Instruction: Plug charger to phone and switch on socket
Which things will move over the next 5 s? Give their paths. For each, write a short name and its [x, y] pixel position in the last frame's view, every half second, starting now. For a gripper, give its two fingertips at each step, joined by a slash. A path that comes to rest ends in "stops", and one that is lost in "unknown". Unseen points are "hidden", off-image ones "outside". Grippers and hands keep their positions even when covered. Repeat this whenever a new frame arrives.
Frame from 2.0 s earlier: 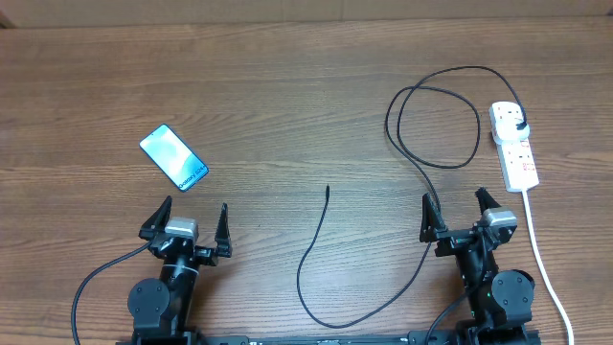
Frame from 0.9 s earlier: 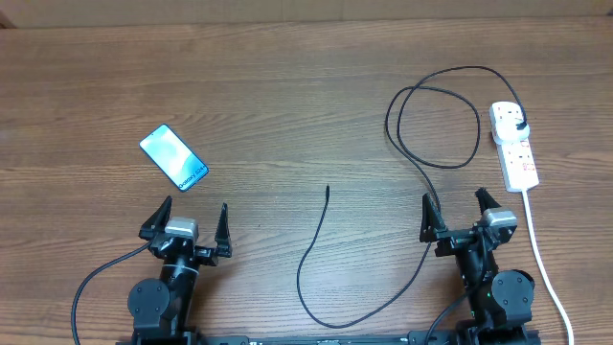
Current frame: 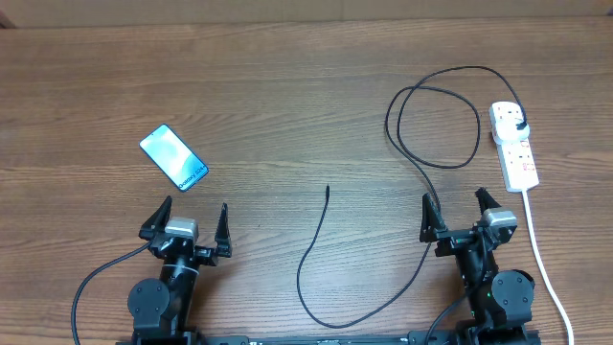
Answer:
robot's left gripper: [172, 199]/[223, 205] [172, 199]/[223, 205] [172, 199]/[223, 205] [173, 203]/[224, 208] [159, 203]/[214, 207] [155, 178]/[209, 179] [159, 163]/[211, 162] [166, 169]/[215, 164] [166, 166]/[215, 160] [152, 175]/[200, 155] [155, 160]/[201, 137]

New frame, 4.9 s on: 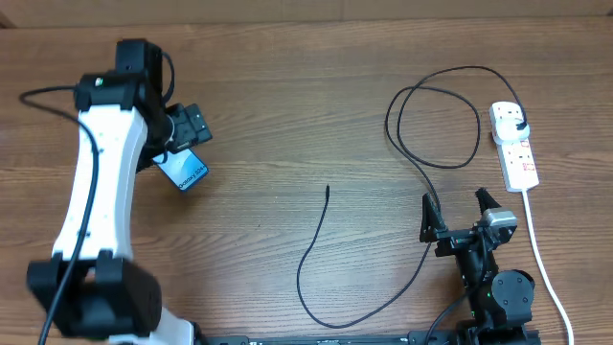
robot's left gripper: [153, 162]/[200, 140] [164, 154]/[206, 131] [166, 163]/[206, 141] [169, 165]/[207, 144] [158, 170]/[195, 146] [155, 169]/[192, 145] [156, 171]/[191, 145] [151, 170]/[185, 142] [149, 163]/[183, 135] [155, 162]/[190, 137] [157, 164]/[191, 139]

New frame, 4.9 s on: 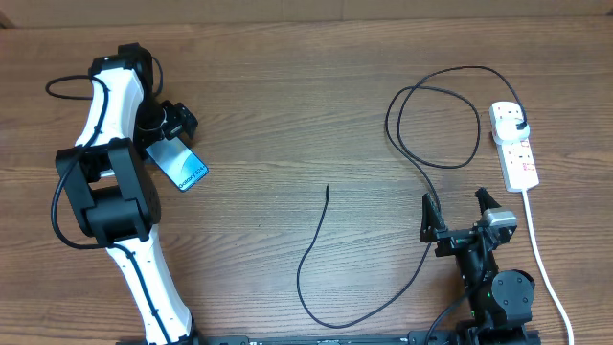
blue-screen smartphone: [173, 157] [174, 157] [174, 157] [173, 157] [173, 157] [180, 154] [182, 154] stops
robot's left gripper: [155, 162]/[190, 137] [158, 166]/[192, 141] [160, 167]/[194, 142] [158, 163]/[192, 138] [159, 166]/[193, 142] [167, 166]/[201, 142] [169, 165]/[203, 141] stops

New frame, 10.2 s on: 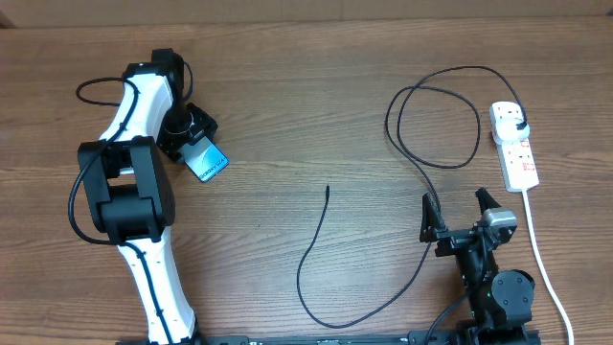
blue-screen smartphone: [195, 149] [195, 149] [194, 147] [203, 128] [253, 123] [296, 119] [313, 122] [316, 122] stops
robot's left gripper: [185, 161]/[208, 141] [185, 161]/[208, 141] [182, 159]/[206, 139] [188, 139]/[211, 117] [237, 133]/[253, 104] [296, 129]/[309, 97] [310, 132]/[322, 97] stops

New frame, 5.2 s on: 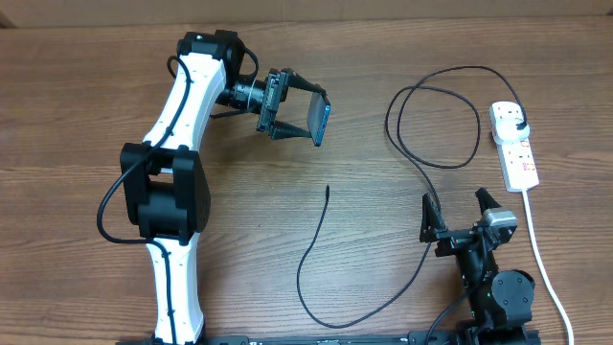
blue-screen smartphone: [318, 118] [318, 117] [316, 117] [308, 118] [306, 120] [302, 127] [301, 130] [300, 131] [295, 135] [289, 139] [284, 136]
robot's left gripper: [315, 129]/[324, 92] [315, 128]/[324, 92] [312, 127]/[321, 90] [305, 128]/[313, 91] [303, 129]/[311, 92] [297, 138]/[309, 103] [295, 140]/[309, 106] [295, 141]/[308, 108] [294, 143]/[308, 109] [283, 152]/[301, 121] [279, 151]/[297, 121]
robot's right gripper: [428, 197]/[477, 191] [428, 197]/[477, 191] [428, 197]/[477, 191] [428, 197]/[477, 191] [428, 197]/[477, 191] [428, 197]/[477, 191] [427, 197]/[476, 190] [428, 205]/[479, 192] [441, 179]/[496, 170] [376, 151]/[410, 142] [352, 146]/[370, 158]

